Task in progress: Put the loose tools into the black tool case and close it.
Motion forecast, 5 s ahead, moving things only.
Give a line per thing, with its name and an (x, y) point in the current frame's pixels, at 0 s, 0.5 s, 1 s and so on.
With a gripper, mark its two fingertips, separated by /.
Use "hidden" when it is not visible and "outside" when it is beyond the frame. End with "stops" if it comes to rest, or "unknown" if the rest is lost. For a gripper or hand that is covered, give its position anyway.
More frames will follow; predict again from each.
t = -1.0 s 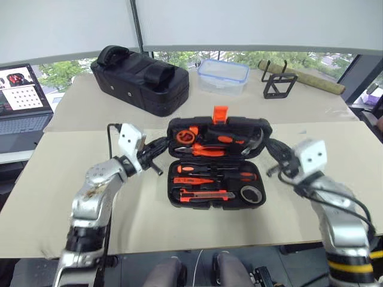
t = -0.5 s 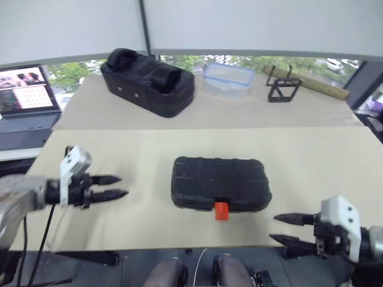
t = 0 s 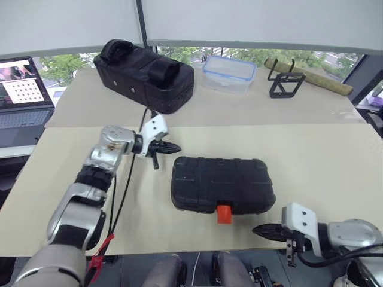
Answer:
black tool case with orange latch: (223, 186) (224, 182) (224, 181) (222, 182) (221, 182) (222, 182) (219, 181) stops
left gripper: (181, 148)/(181, 150) (200, 143)/(200, 145) (225, 166)/(225, 168) (233, 183)/(234, 186) (230, 183)/(232, 185) (232, 182)/(233, 184) (233, 180)/(234, 182) stops
right gripper: (253, 229)/(252, 231) (258, 203)/(257, 205) (262, 199)/(261, 201) (251, 197)/(251, 199) (240, 205)/(240, 207) (237, 209)/(237, 210) (237, 204)/(236, 206) (242, 202)/(235, 208) (244, 201)/(229, 210) (238, 200)/(225, 205) (237, 203)/(230, 205)

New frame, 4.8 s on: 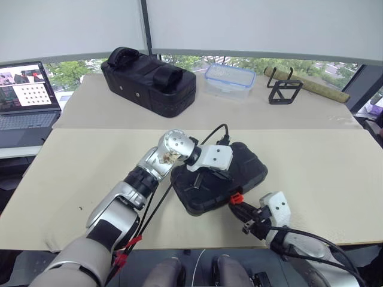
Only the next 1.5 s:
right gripper: (236, 200)/(229, 203) (238, 206)/(233, 208) (238, 208)/(237, 210) (236, 202)/(235, 203)

